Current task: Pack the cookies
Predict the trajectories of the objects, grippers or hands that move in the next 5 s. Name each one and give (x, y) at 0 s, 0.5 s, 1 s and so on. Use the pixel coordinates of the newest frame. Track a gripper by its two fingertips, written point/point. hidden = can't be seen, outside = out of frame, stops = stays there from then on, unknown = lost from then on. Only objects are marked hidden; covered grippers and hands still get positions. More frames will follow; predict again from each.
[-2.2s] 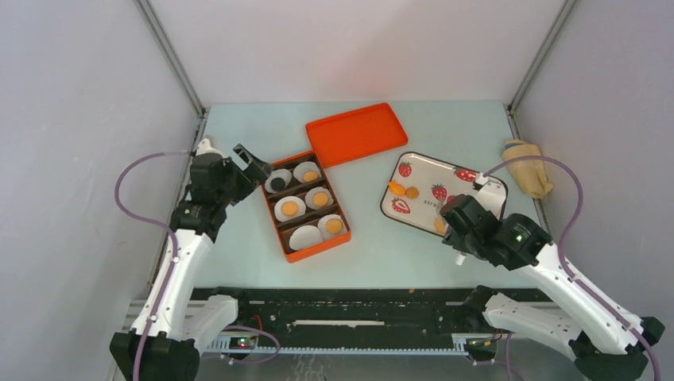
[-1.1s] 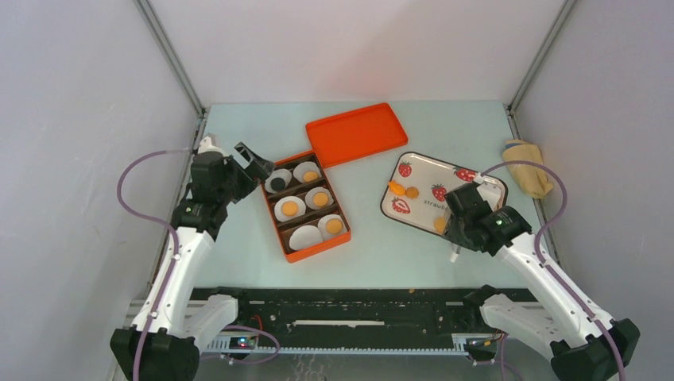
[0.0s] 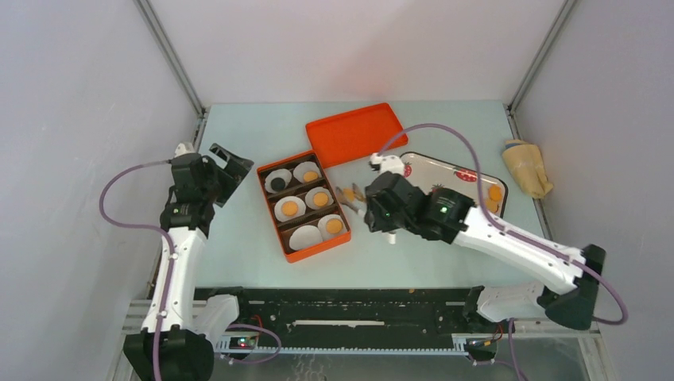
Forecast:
metal tongs: (368, 213) (323, 234) (321, 248) (322, 248) (329, 238) (355, 215) (371, 203) (372, 208) (380, 210) (383, 207) (377, 207)
round orange cookie: (350, 195) (303, 221) (303, 236) (306, 238) stops
strawberry print tray: (443, 200) (443, 200) (443, 200) (443, 200) (443, 200) (443, 200) (443, 200) (444, 200) (452, 199) (462, 199) (461, 200)
robot's left gripper: (234, 185)/(251, 162) (234, 187)/(251, 164) (234, 188)/(251, 166) (234, 189)/(251, 166) (236, 188)/(253, 166) (235, 188)/(253, 167) (242, 189)/(262, 170) (243, 190)/(263, 171) (243, 188)/(263, 169) (244, 177)/(264, 158) (262, 134)/(264, 133)
robot's right gripper: (363, 220)/(376, 217) (320, 243)/(331, 236) (321, 255)/(333, 247) (323, 256)/(335, 248) (320, 252)/(332, 244) (354, 214)/(366, 211) (361, 211)/(371, 209) (368, 230)/(377, 228) (378, 217)/(387, 218) (370, 216)/(388, 216) (359, 219)/(359, 219)

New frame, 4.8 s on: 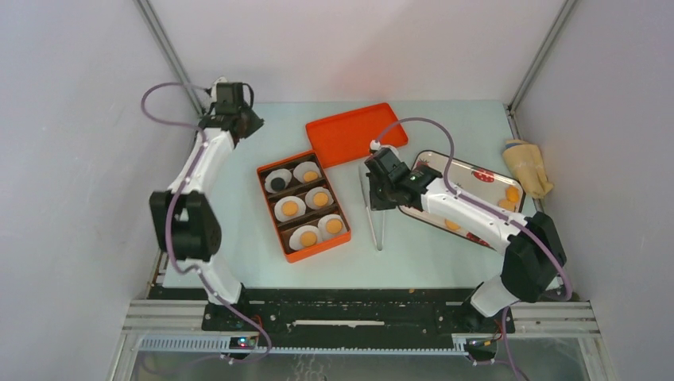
orange cookie box: (304, 206) (305, 207) (303, 204) (299, 195) (295, 193) (296, 193) (297, 194) (295, 196) (294, 199) stops
round orange cookie: (307, 239) (309, 240) (316, 233) (320, 216) (319, 212) (322, 212) (323, 212) (326, 211) stops
robot's left gripper: (255, 127)/(259, 124) (267, 160)/(268, 159) (268, 170)/(269, 169) (279, 202)/(279, 202) (282, 210)/(282, 210) (295, 210)/(295, 210) (302, 207)/(302, 207) (290, 214)/(290, 214) (303, 219)/(303, 219) (290, 186)/(292, 186) (283, 152)/(299, 147)
robot's right gripper: (371, 207)/(371, 207) (343, 252)/(343, 252) (357, 237)/(357, 237) (348, 198)/(348, 198) (349, 180)/(349, 180) (354, 164)/(354, 164) (352, 209)/(352, 209) (345, 206)/(345, 206) (348, 184)/(348, 184) (359, 169)/(362, 169) (399, 121)/(408, 123)

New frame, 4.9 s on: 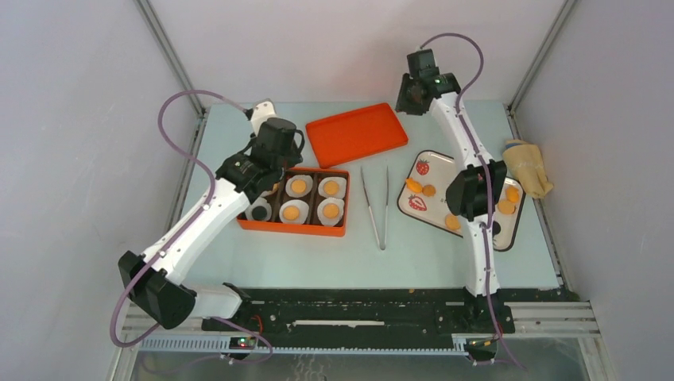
orange box lid: (356, 134) (356, 134) (355, 134) (357, 136) (362, 144) (363, 146) (363, 146) (364, 139) (365, 128) (362, 142) (361, 145)
robot's left gripper: (280, 154)/(294, 148) (289, 150)/(306, 145) (294, 159)/(310, 155) (297, 164)/(312, 161) (301, 170)/(316, 167) (301, 172)/(316, 169) (300, 172)/(315, 169) (300, 172)/(315, 169) (292, 167)/(307, 162) (303, 160)/(315, 153) (309, 152)/(320, 145)
robot's right gripper: (394, 111)/(403, 113) (398, 140)/(407, 143) (387, 145)/(389, 146) (382, 148)/(382, 148) (394, 165)/(395, 166) (406, 126)/(411, 127) (406, 150)/(414, 152) (411, 151)/(411, 151) (407, 132)/(407, 132) (404, 115)/(404, 115) (393, 123)/(398, 124)

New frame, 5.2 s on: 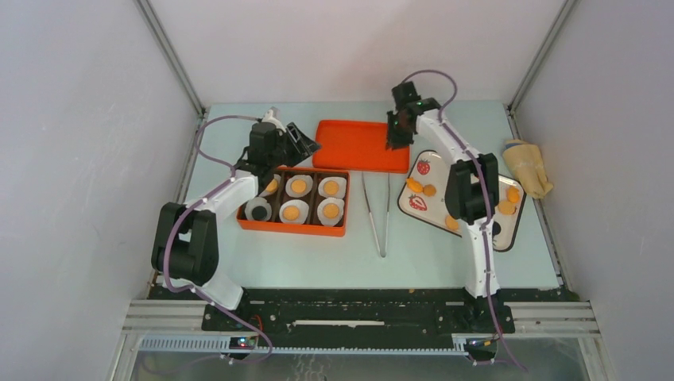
orange box lid: (361, 145) (361, 145) (361, 145) (361, 145) (359, 144) (361, 131) (357, 138) (370, 138) (367, 145) (359, 154) (353, 167)
robot's left gripper: (309, 153)/(320, 146) (310, 153)/(320, 147) (311, 154)/(321, 147) (311, 155)/(321, 148) (312, 159)/(321, 152) (318, 138)/(326, 130) (342, 145)/(349, 135) (315, 147)/(323, 135) (361, 180)/(369, 168) (348, 190)/(358, 173) (346, 194)/(356, 176)
robot's right gripper: (384, 148)/(390, 149) (379, 173)/(388, 173) (401, 138)/(412, 139) (403, 154)/(408, 155) (405, 156)/(405, 156) (402, 122)/(402, 122) (395, 135)/(395, 135) (417, 135)/(417, 135) (410, 150)/(410, 150) (405, 155)/(405, 155) (389, 169)/(389, 169)

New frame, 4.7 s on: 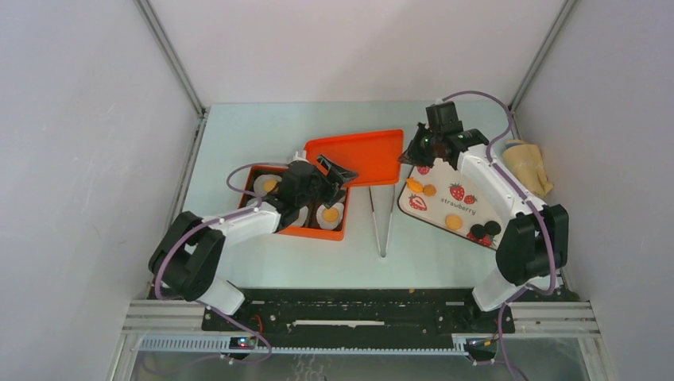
orange box lid: (354, 159) (352, 174) (358, 174) (366, 164) (370, 155) (373, 148) (375, 140) (386, 120) (380, 109) (400, 87) (369, 116)
metal tongs: (382, 214) (382, 214) (384, 215) (384, 216) (384, 216) (385, 215) (385, 213) (384, 202) (386, 198) (378, 199) (375, 200)
robot's left gripper: (346, 191)/(356, 174) (341, 190)/(351, 175) (336, 170)/(342, 164) (333, 182)/(341, 176) (300, 148)/(314, 135) (308, 154)/(321, 142) (305, 151)/(318, 138) (305, 152)/(317, 140) (307, 151)/(318, 140) (285, 140)/(298, 129) (251, 142)/(265, 129)
robot's right gripper: (398, 160)/(398, 160) (387, 187)/(387, 187) (378, 216)/(378, 216) (383, 214)/(388, 214) (370, 187)/(384, 184) (370, 193)/(382, 183) (370, 181)/(380, 171) (376, 166)/(377, 166) (372, 160)/(373, 160) (390, 106)/(392, 106) (370, 150)/(371, 151)

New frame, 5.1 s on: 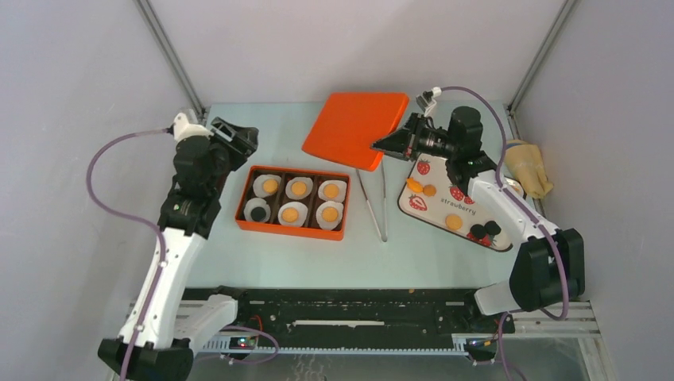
orange cookie box: (293, 203) (293, 203) (293, 203) (294, 203) (296, 204) (302, 207) (305, 209) (308, 210) stops
orange box lid: (355, 129) (289, 169) (285, 173) (292, 184) (292, 193) (298, 199) (301, 204) (303, 205) stops
robot's left gripper: (240, 142)/(255, 129) (223, 168)/(236, 152) (222, 187)/(235, 171) (221, 194)/(234, 178) (228, 197)/(240, 182) (233, 201)/(245, 186) (241, 209)/(254, 195) (256, 199)/(268, 187) (265, 192)/(276, 180) (271, 187)/(281, 176) (260, 193)/(272, 179)
robot's right gripper: (370, 148)/(370, 149) (323, 180)/(323, 181) (315, 181)/(315, 182) (325, 199)/(325, 201) (328, 206)/(328, 208) (337, 212)/(337, 214) (339, 218)/(340, 220) (342, 219)/(342, 221) (351, 219)/(352, 223) (361, 220)/(366, 227) (370, 218)/(370, 218)

